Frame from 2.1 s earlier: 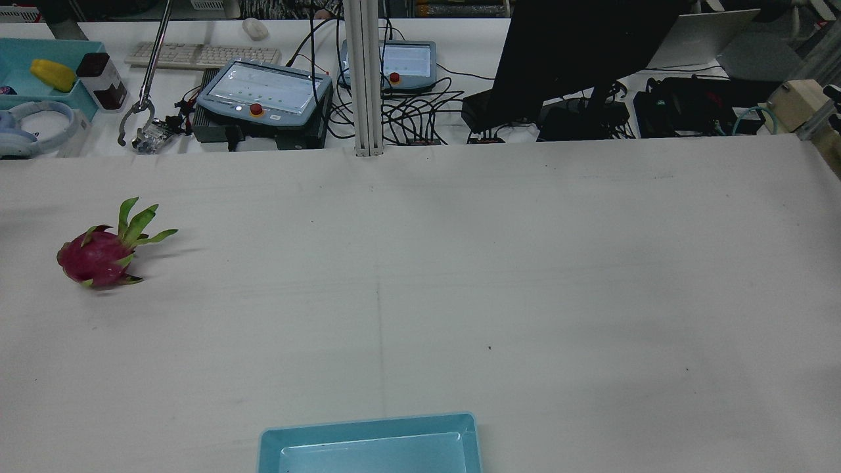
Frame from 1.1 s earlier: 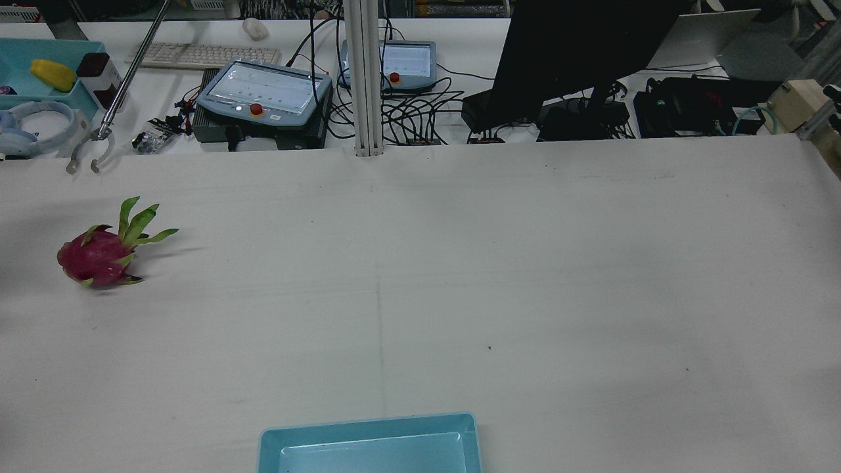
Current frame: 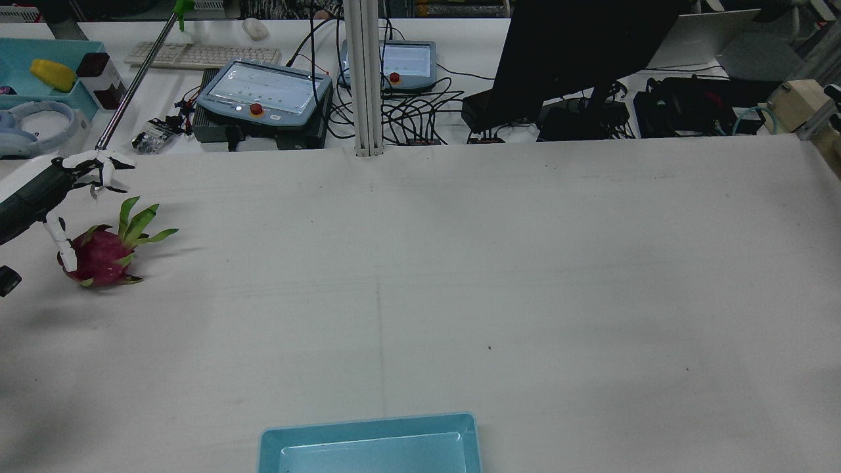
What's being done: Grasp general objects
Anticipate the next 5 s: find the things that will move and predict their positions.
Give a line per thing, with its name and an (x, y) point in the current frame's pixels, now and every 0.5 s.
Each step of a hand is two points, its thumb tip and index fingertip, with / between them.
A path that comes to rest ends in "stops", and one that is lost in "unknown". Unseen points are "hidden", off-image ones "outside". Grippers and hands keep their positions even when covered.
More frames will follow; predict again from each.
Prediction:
metal reacher tool with green handle: (131, 95) (130, 96) (132, 90) (127, 79) (142, 80) stops
white and black robot hand: (71, 268)/(126, 192) (74, 283)/(121, 205) (77, 274)/(129, 198) (59, 255)/(115, 182) (31, 269)/(85, 191) (40, 268)/(92, 193) (62, 272)/(116, 199) (40, 283)/(94, 208) (30, 295)/(82, 218) (70, 300)/(118, 226) (84, 300)/(131, 228)

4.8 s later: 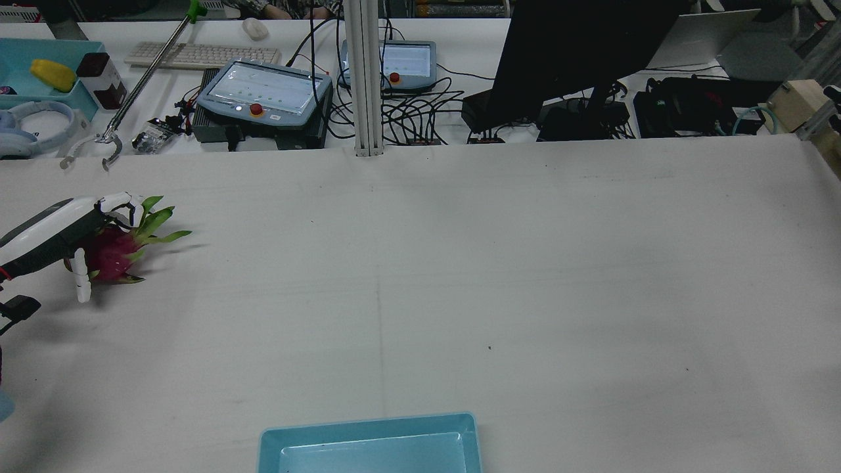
pink dragon fruit: (110, 250) (111, 249) (111, 249) (112, 246) (112, 243) (122, 240) (132, 237) (170, 236) (251, 267) (359, 355) (411, 426)
white and black robot hand: (84, 301)/(131, 227) (84, 299)/(130, 228) (83, 298)/(129, 230) (84, 295)/(129, 228) (85, 293)/(129, 225) (97, 291)/(136, 219) (108, 289)/(144, 214) (135, 288)/(179, 210) (200, 321)/(256, 240) (297, 411)/(369, 327) (345, 471)/(422, 399)

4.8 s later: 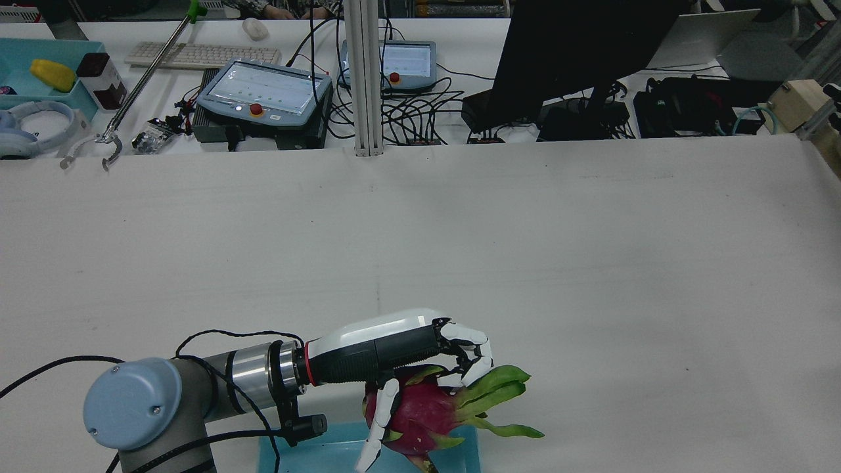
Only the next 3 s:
pink dragon fruit: (428, 413) (379, 452) (343, 470) hidden hidden hidden hidden
white and black robot hand: (360, 470)/(442, 382) (318, 472)/(387, 429) (289, 472)/(354, 469) (299, 472)/(400, 472) (260, 464)/(346, 390) (173, 349)/(232, 279) (85, 234)/(119, 168)

